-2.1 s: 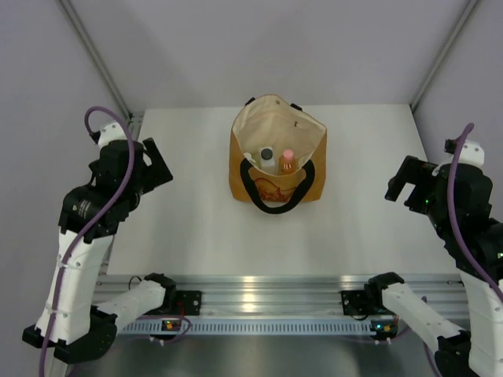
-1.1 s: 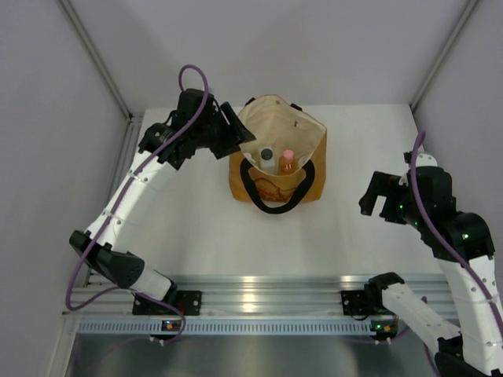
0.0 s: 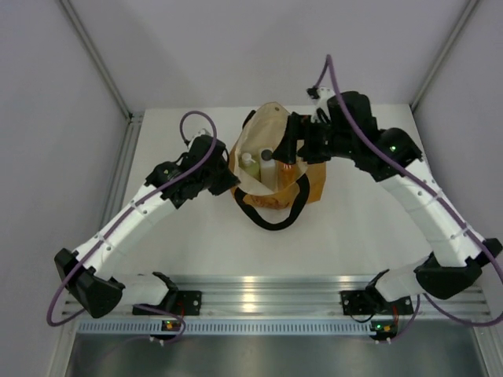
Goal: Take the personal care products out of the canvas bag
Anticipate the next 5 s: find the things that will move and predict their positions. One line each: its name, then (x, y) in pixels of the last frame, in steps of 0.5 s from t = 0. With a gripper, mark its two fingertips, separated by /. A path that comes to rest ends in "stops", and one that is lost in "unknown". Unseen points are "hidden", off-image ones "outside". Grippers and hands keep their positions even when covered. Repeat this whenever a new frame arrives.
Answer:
pale green pump bottle: (250, 169) (249, 169) (249, 169) hidden hidden hidden hidden (251, 160) (252, 156) (252, 151) (260, 146)
robot's right gripper: (274, 156)/(295, 154) (252, 154)/(271, 152) (238, 154)/(253, 151) (239, 156)/(251, 153) (240, 157)/(247, 156) (241, 155)/(248, 153) (242, 154)/(249, 151) (243, 148)/(250, 145) (246, 144)/(253, 141) (249, 130)/(257, 127) (253, 123)/(261, 119)

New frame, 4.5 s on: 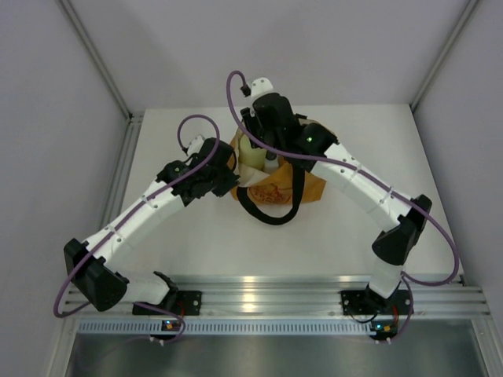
tan canvas bag: (281, 163) (280, 163) (279, 163) (280, 162) (280, 164) (275, 179) stops
pale green pump bottle: (252, 151) (261, 146) (270, 141) (284, 133) (296, 146) (269, 206) stops
robot's right gripper: (249, 131)/(257, 128) (253, 124)/(261, 120) (263, 113)/(271, 110) (281, 100)/(291, 96) (321, 84)/(325, 83) (340, 116)/(340, 116) (293, 172)/(306, 169) (265, 201)/(283, 199) (268, 203)/(282, 201) (275, 209)/(282, 208) (275, 207)/(283, 205)

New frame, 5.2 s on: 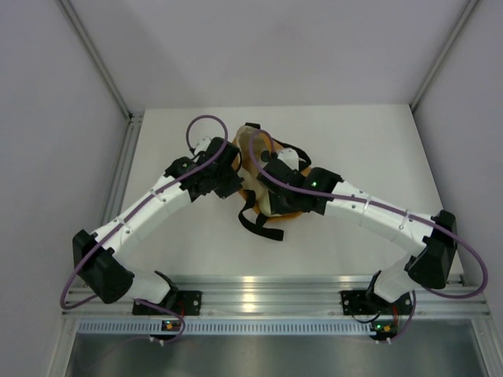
pale green pump bottle: (271, 203) (272, 202) (272, 200) (270, 197) (277, 190) (306, 173) (341, 160) (365, 160) (375, 167) (370, 174) (364, 176)
robot's right gripper: (275, 206)/(284, 204) (275, 199)/(282, 198) (272, 195)/(280, 194) (270, 190)/(278, 187) (275, 177)/(283, 174) (311, 160)/(320, 158) (348, 145)/(357, 145) (370, 134)/(380, 134) (377, 150)/(386, 151) (371, 157)/(379, 158) (361, 155)/(377, 158)

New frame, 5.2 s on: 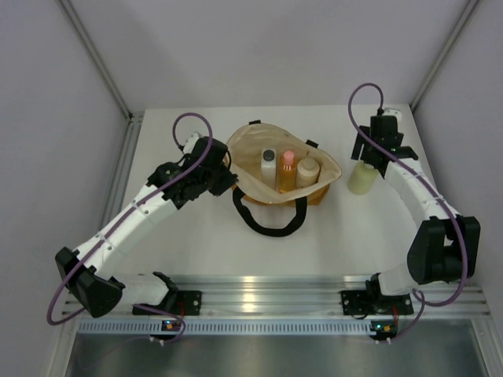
white bottle with dark cap: (269, 168) (269, 168) (269, 168) (269, 168) (269, 168) (269, 168) (269, 168) (269, 168) (269, 162) (321, 145) (376, 153)
robot's right gripper: (359, 152)/(380, 157) (320, 119)/(337, 119) (261, 151)/(276, 149) (255, 158)/(271, 155) (259, 159)/(274, 157) (260, 158)/(276, 156) (261, 161)/(273, 161) (262, 162)/(273, 161) (260, 147)/(273, 145) (295, 130)/(310, 128) (392, 120)/(409, 123)

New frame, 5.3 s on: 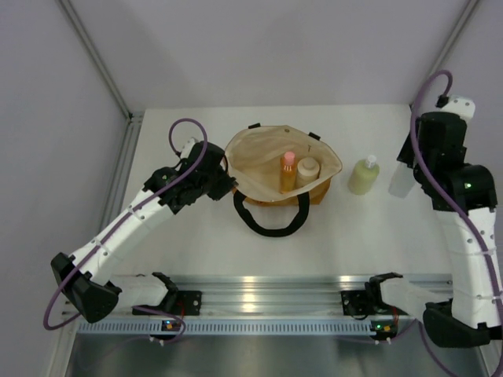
white bottle with dark cap: (406, 174) (402, 187) (395, 193) (391, 196) stops
orange bottle with pink cap: (288, 172) (288, 172) (288, 172) (288, 172) (288, 172) (288, 172) (288, 172) (288, 172) (288, 172) (284, 170) (277, 167)
robot's right gripper: (411, 148)/(428, 153) (406, 178)/(419, 184) (394, 179)/(406, 183) (393, 158)/(418, 169) (302, 146)/(322, 145) (277, 164)/(297, 161) (286, 157)/(306, 155) (282, 159)/(294, 158) (284, 158)/(291, 157) (281, 159)/(288, 158) (273, 153)/(280, 151)

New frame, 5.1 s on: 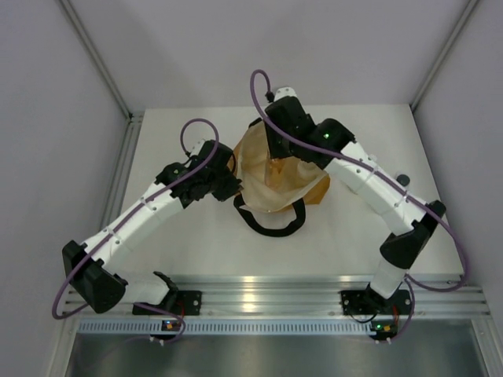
orange bottle with pink cap: (275, 166) (291, 167) (313, 171) (350, 177) (364, 189) (369, 204) stops
robot's right gripper: (272, 148)/(280, 146) (290, 146)/(299, 143) (319, 150)/(328, 147) (354, 152)/(364, 151) (377, 176)/(387, 176) (376, 184)/(384, 186) (369, 175)/(387, 178) (340, 139)/(360, 139) (275, 162)/(292, 158) (293, 163)/(310, 159) (304, 161)/(321, 157)

